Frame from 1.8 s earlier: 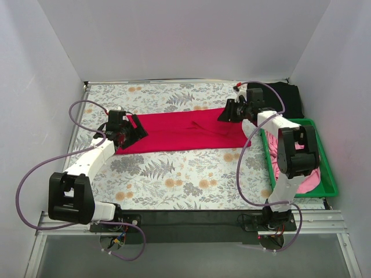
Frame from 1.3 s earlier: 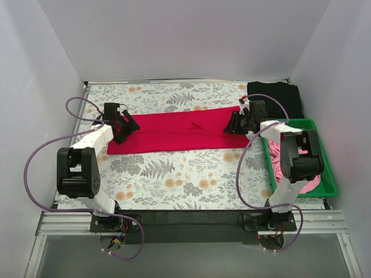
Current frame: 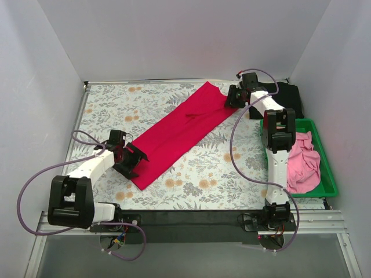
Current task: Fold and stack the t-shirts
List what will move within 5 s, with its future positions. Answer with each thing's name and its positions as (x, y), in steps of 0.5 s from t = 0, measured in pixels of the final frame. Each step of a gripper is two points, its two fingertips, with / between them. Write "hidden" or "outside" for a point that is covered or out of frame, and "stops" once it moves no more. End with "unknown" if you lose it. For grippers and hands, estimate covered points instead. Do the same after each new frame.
red t-shirt: (178, 134) (178, 134) (178, 134) (178, 134) (186, 137) (195, 141) (197, 142) (197, 142) (198, 143) stops
robot's left gripper: (143, 172)/(143, 158) (134, 155)/(140, 142) (138, 164)/(146, 151) (140, 166)/(148, 154) (151, 170)/(159, 157) (179, 186)/(186, 173) (167, 174)/(172, 159) (152, 186)/(159, 175) (150, 190)/(158, 178) (154, 193)/(163, 180) (158, 195)/(167, 185)
robot's right gripper: (225, 105)/(230, 106) (208, 135)/(214, 134) (205, 124)/(211, 127) (209, 116)/(214, 120) (211, 109)/(215, 112) (221, 108)/(227, 110) (221, 115)/(228, 116) (201, 178)/(206, 176) (188, 191)/(192, 189) (205, 196)/(210, 194) (204, 191)/(223, 191)

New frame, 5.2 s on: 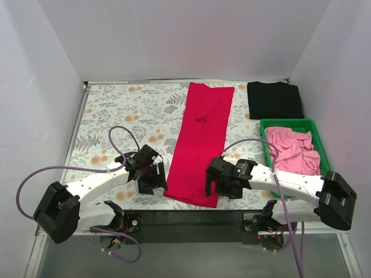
robot's left gripper: (158, 195)/(167, 185) (160, 195)/(167, 188) (162, 195)/(168, 189) (163, 195)/(170, 189) (164, 192)/(171, 186) (166, 196)/(169, 193) (166, 196)/(168, 194) (163, 195)/(168, 190) (165, 196)/(170, 192) (169, 195)/(169, 195) (165, 206)/(165, 206)
robot's right gripper: (209, 194)/(227, 196) (212, 202)/(220, 204) (211, 204)/(215, 205) (212, 204)/(215, 205) (212, 204)/(215, 205) (213, 205)/(215, 205) (213, 205)/(214, 205) (215, 205)/(215, 205) (215, 205)/(216, 206) (216, 206)/(216, 206) (220, 211)/(220, 211)

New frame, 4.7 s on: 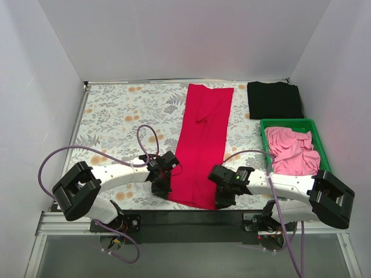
red t-shirt: (201, 147) (201, 142) (201, 138) (201, 134) (202, 130) (202, 129) (202, 129) (202, 129) (202, 129) (199, 135) (195, 140)
robot's left gripper: (169, 198)/(169, 198) (171, 195)/(171, 195) (174, 151)/(174, 151) (179, 136)/(179, 136) (180, 133)/(180, 133) (179, 134)/(179, 134) (172, 135)/(180, 126) (180, 148)/(181, 147) (178, 154)/(179, 153) (178, 159)/(179, 158) (172, 168)/(175, 161)
robot's right gripper: (216, 207)/(216, 207) (221, 201)/(221, 201) (223, 161)/(223, 161) (225, 145)/(225, 145) (225, 142)/(225, 142) (225, 142)/(225, 142) (222, 136)/(230, 137) (210, 142)/(215, 141) (210, 146)/(215, 145) (215, 116)/(221, 115) (216, 150)/(221, 149)

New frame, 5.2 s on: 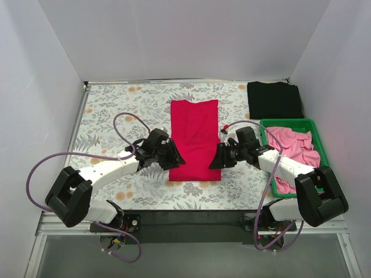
red t-shirt: (195, 141) (195, 141) (195, 141) (195, 141) (195, 141) (195, 141) (195, 141) (195, 141) (195, 141) (193, 148) (190, 155)
robot's left gripper: (182, 165)/(185, 160) (181, 178)/(182, 176) (178, 153)/(179, 150) (175, 142)/(176, 139) (170, 162)/(181, 148) (164, 182)/(175, 172) (169, 176)/(176, 169) (170, 177)/(175, 172) (173, 175)/(175, 173) (175, 175)/(175, 175) (173, 191)/(173, 191)
robot's right gripper: (210, 166)/(214, 166) (214, 178)/(215, 178) (212, 147)/(214, 147) (214, 140)/(215, 141) (217, 150)/(228, 151) (220, 176)/(231, 177) (219, 179)/(228, 179) (217, 179)/(226, 179) (215, 178)/(224, 179) (215, 180)/(218, 180) (218, 191)/(218, 191)

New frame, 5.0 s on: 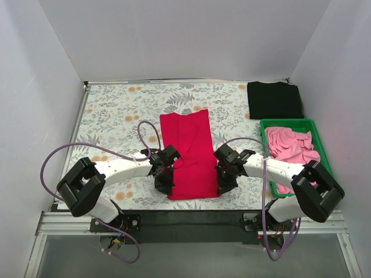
red t-shirt: (190, 156) (190, 156) (189, 154) (187, 151) (185, 149) (184, 148) (183, 143) (183, 142) (183, 142) (183, 140) (180, 135)
robot's left gripper: (173, 194)/(173, 194) (174, 201)/(174, 201) (167, 157)/(167, 157) (163, 144)/(163, 144) (162, 143)/(163, 142) (162, 142)/(162, 142) (160, 133)/(160, 133) (161, 133)/(161, 133) (153, 135)/(159, 125) (166, 135)/(167, 134) (168, 124)/(171, 119)
robot's right gripper: (219, 194)/(219, 194) (223, 188)/(223, 188) (213, 143)/(213, 143) (209, 133)/(209, 133) (206, 133)/(206, 133) (206, 133)/(206, 133) (206, 124)/(206, 124) (204, 129)/(204, 129) (205, 127)/(210, 126) (191, 126)/(195, 125) (197, 116)/(200, 116)

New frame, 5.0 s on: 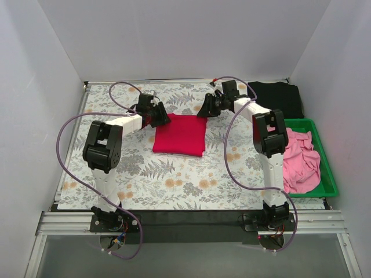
robot's left gripper: (168, 123)/(171, 118) (168, 116)/(169, 113) (166, 124)/(167, 122) (170, 131)/(172, 127) (170, 156)/(170, 156) (167, 158)/(167, 158) (163, 156)/(164, 154) (164, 118)/(166, 114) (164, 123)/(166, 117) (178, 126)/(189, 117) (205, 150)/(215, 152)
robot's right gripper: (197, 115)/(200, 115) (193, 113)/(196, 114) (198, 119)/(200, 121) (188, 132)/(190, 132) (182, 154)/(184, 155) (196, 153)/(198, 154) (205, 151)/(206, 151) (198, 109)/(200, 110) (204, 117)/(206, 118) (223, 117)/(231, 118) (233, 137)/(250, 140)

